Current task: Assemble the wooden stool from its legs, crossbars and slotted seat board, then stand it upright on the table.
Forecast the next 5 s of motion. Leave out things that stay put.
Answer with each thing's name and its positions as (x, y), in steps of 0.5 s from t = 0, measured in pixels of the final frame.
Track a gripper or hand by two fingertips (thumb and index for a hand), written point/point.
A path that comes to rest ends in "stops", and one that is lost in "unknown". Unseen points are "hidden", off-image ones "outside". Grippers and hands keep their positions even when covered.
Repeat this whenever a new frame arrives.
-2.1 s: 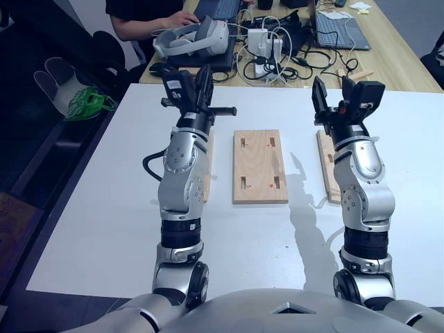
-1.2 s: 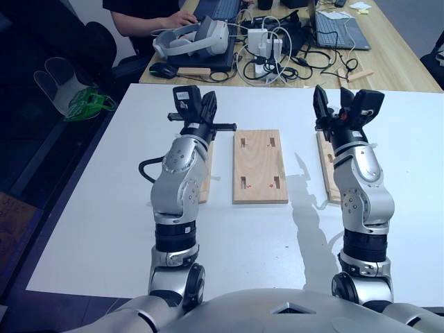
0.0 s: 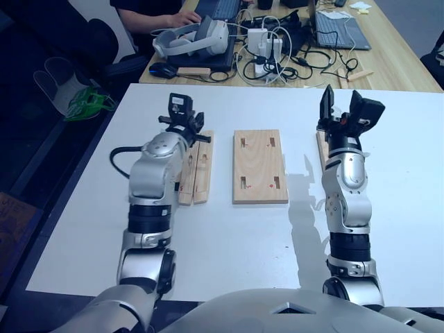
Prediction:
black-tipped wooden crossbar: (179, 170) (179, 170) (179, 170) (178, 170) (178, 171) (182, 167) (196, 147) (230, 69) (261, 81) (269, 90) (271, 92)
slotted wooden leg: (204, 166) (204, 166) (204, 166) (208, 166) (213, 166) stops
slotted wooden leg: (189, 167) (189, 167) (189, 167) (192, 167) (194, 167) (198, 166) (202, 165) stops
left gripper: (194, 114)/(202, 113) (164, 171)/(176, 172) (133, 178)/(163, 191) (147, 179)/(172, 187) (161, 180)/(181, 184) (174, 178)/(188, 179) (188, 160)/(199, 161) (214, 91)/(229, 97) (241, 95)/(254, 106) (249, 101)/(260, 113) (251, 102)/(262, 114)
right gripper: (329, 84)/(354, 90) (326, 96)/(352, 101) (321, 101)/(347, 106) (318, 103)/(344, 108) (316, 104)/(342, 110) (316, 97)/(340, 104) (309, 81)/(332, 87) (278, 47)/(291, 48) (265, 42)/(286, 41) (271, 47)/(288, 44) (281, 51)/(291, 49)
hand on the left: (191, 15)/(202, 19) (192, 15)/(203, 20) (192, 15)/(203, 20) (192, 17)/(203, 23) (193, 19)/(203, 25) (193, 18)/(203, 24) (192, 15)/(202, 21) (191, 13)/(201, 19) (177, 9)/(184, 6) (150, 36)/(151, 38) (121, 71)/(116, 82)

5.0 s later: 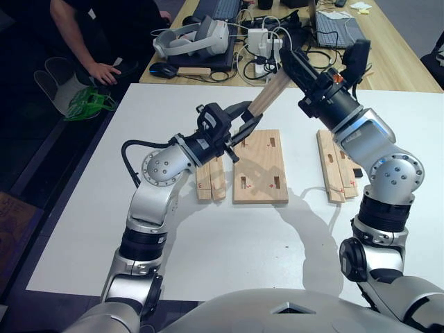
black-tipped wooden crossbar: (271, 92) (294, 87) (343, 133) (338, 144) (333, 143) (329, 142) (326, 140) (327, 142) (328, 143) (328, 142) (327, 140)
slotted wooden leg: (330, 166) (330, 166) (330, 166) (326, 165) (323, 164) (321, 164) (320, 163) stops
left gripper: (251, 102)/(262, 114) (221, 91)/(245, 111) (144, 110)/(189, 108) (148, 109)/(191, 108) (152, 110)/(195, 109) (155, 110)/(198, 109) (158, 108)/(201, 107) (160, 95)/(204, 94) (158, 97)/(202, 96) (162, 111)/(203, 110) (165, 116)/(206, 114)
right gripper: (281, 51)/(291, 49) (313, 51)/(325, 50) (352, 108)/(362, 106) (344, 120)/(354, 118) (339, 119)/(348, 117) (332, 119)/(341, 116) (326, 119)/(335, 117) (329, 125)/(339, 123) (345, 92)/(363, 91) (358, 42)/(387, 41) (336, 63)/(363, 57)
hand on the left: (121, 71)/(116, 82) (128, 62)/(128, 70) (191, 14)/(202, 19) (191, 14)/(202, 19) (191, 15)/(202, 19) (190, 14)/(201, 19) (191, 14)/(201, 19) (193, 15)/(204, 20) (186, 10)/(197, 10) (173, 5)/(181, 2) (172, 5)/(177, 7)

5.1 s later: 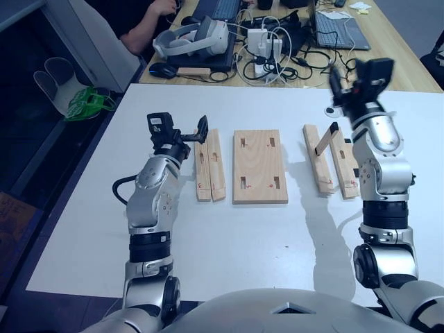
black-tipped wooden crossbar: (327, 139) (333, 142) (338, 144) (344, 146) (350, 117) (328, 86) (302, 74) (296, 75) (295, 76) (294, 78) (280, 71)
slotted wooden leg: (318, 159) (321, 158) (324, 158) (327, 157) (320, 130) (299, 111) (278, 106) (271, 107) (269, 108) (267, 109) (255, 96)
left gripper: (165, 117)/(206, 115) (166, 117)/(206, 115) (166, 117)/(207, 116) (166, 117)/(207, 116) (173, 97)/(215, 95) (210, 90)/(240, 82) (233, 93)/(252, 81) (232, 93)/(249, 82) (232, 94)/(246, 83) (232, 94)/(243, 85) (223, 83)/(230, 74)
right gripper: (332, 67)/(359, 60) (327, 92)/(350, 89) (323, 118)/(342, 117) (319, 144)/(334, 145) (312, 127)/(326, 120) (286, 113)/(292, 99) (261, 111)/(264, 95) (253, 113)/(257, 96) (252, 114)/(255, 96) (250, 114)/(253, 96) (238, 129)/(242, 103)
hand on the left: (171, 5)/(176, 8) (175, 5)/(180, 6) (178, 5)/(184, 3) (182, 5)/(187, 0) stops

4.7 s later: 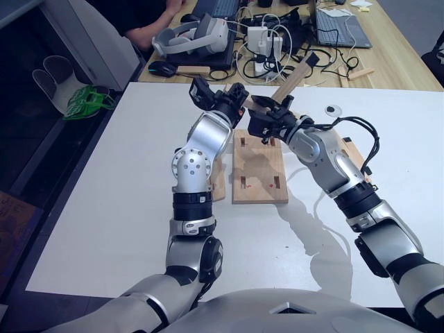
slotted wooden seat board: (259, 166) (259, 166) (259, 166) (256, 166) (250, 166) (248, 166) (248, 166) (253, 163) (264, 155) (262, 142) (268, 144)
black-tipped wooden crossbar: (294, 79) (276, 73) (266, 77) (257, 80) (237, 91) (230, 133) (232, 146) (242, 143) (261, 142) (262, 133) (266, 137)
slotted wooden leg: (266, 109) (249, 94) (233, 89) (220, 85) (201, 89) (196, 126) (201, 136) (208, 137) (230, 130) (230, 122) (232, 123)
left gripper: (232, 94)/(241, 85) (217, 77)/(225, 68) (201, 63)/(212, 55) (187, 56)/(202, 48) (170, 55)/(185, 48) (173, 88)/(187, 86) (179, 102)/(194, 99) (184, 106)/(201, 103) (211, 102)/(228, 99) (211, 85)/(231, 82) (195, 58)/(232, 56)
right gripper: (249, 114)/(253, 96) (253, 144)/(257, 119) (290, 181)/(293, 157) (292, 194)/(294, 173) (279, 181)/(285, 163) (288, 158)/(298, 144) (287, 157)/(298, 142) (288, 146)/(300, 136) (335, 98)/(345, 97) (334, 96)/(343, 96) (332, 96)/(341, 96)

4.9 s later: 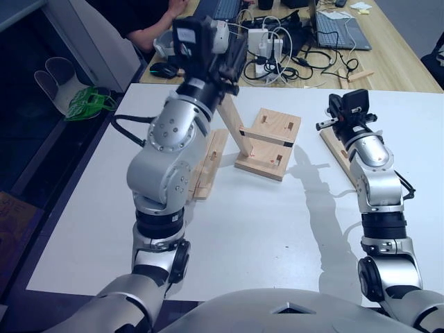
slotted wooden leg: (211, 164) (211, 164) (211, 164) (211, 164) (211, 164) (213, 164) (204, 129) (176, 76) (191, 28) (250, 17) (256, 21)
left gripper: (208, 40)/(245, 37) (144, 128)/(178, 130) (166, 166)/(198, 176) (164, 144)/(197, 154) (191, 174)/(223, 184) (200, 176)/(223, 180) (190, 145)/(211, 148) (161, 99)/(181, 101) (176, 38)/(199, 52) (235, 4)/(261, 34) (230, 8)/(257, 35)
right gripper: (331, 96)/(340, 96) (336, 96)/(345, 96) (336, 94)/(345, 95) (334, 94)/(343, 94) (334, 93)/(343, 94) (335, 90)/(344, 91) (367, 48)/(375, 47) (380, 9)/(390, 8) outside outside outside
hand on the left: (183, 5)/(189, 0) (189, 12)/(200, 18) (190, 12)/(201, 19) (191, 12)/(201, 19) (190, 12)/(201, 19) (191, 14)/(202, 20) (190, 13)/(201, 19) (190, 12)/(201, 19) (182, 14)/(192, 18) (171, 17)/(180, 17) (172, 17)/(182, 18)

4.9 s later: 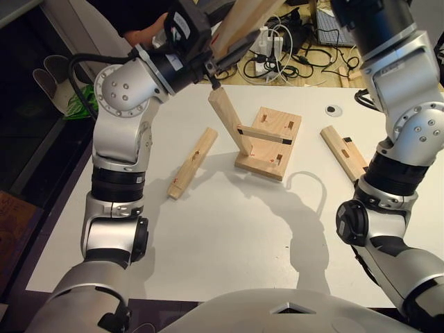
slotted wooden seat board: (268, 144) (268, 144) (268, 144) (268, 144) (268, 144) (268, 144) (274, 145) (283, 147) (287, 146) stops
black-tipped wooden crossbar: (265, 136) (265, 136) (265, 136) (265, 136) (265, 136) (265, 136) (278, 138) (298, 142) (304, 140) (308, 138) (311, 139)
slotted wooden leg: (232, 123) (232, 123) (232, 123) (232, 123) (232, 123) (232, 123) (244, 128) (266, 136) (272, 136) (276, 139) (280, 140)
slotted wooden leg: (250, 14) (281, 52) (312, 90) (343, 128) (341, 134) (338, 141) (342, 138) (352, 134) (353, 126) (345, 123) (343, 126)
left gripper: (233, 3)/(260, 31) (217, 27)/(246, 48) (200, 51)/(232, 65) (184, 76)/(219, 82) (185, 76)/(221, 82) (186, 77)/(223, 81) (186, 80)/(224, 83) (185, 83)/(223, 85) (183, 81)/(221, 84) (185, 83)/(223, 86) (187, 84)/(225, 87)
right gripper: outside outside outside (368, 122)/(366, 108) (365, 129)/(363, 116) (361, 137)/(360, 123) (364, 133)/(363, 119) (373, 128)/(371, 113) (372, 117)/(366, 103) (358, 114)/(350, 101) (354, 121)/(345, 110)
hand on the left: (171, 17)/(180, 18) (177, 15)/(187, 18) (183, 13)/(193, 17) (189, 11)/(199, 17) (189, 11)/(199, 16) (189, 10)/(198, 16) (189, 12)/(199, 18) (190, 14)/(201, 20) stops

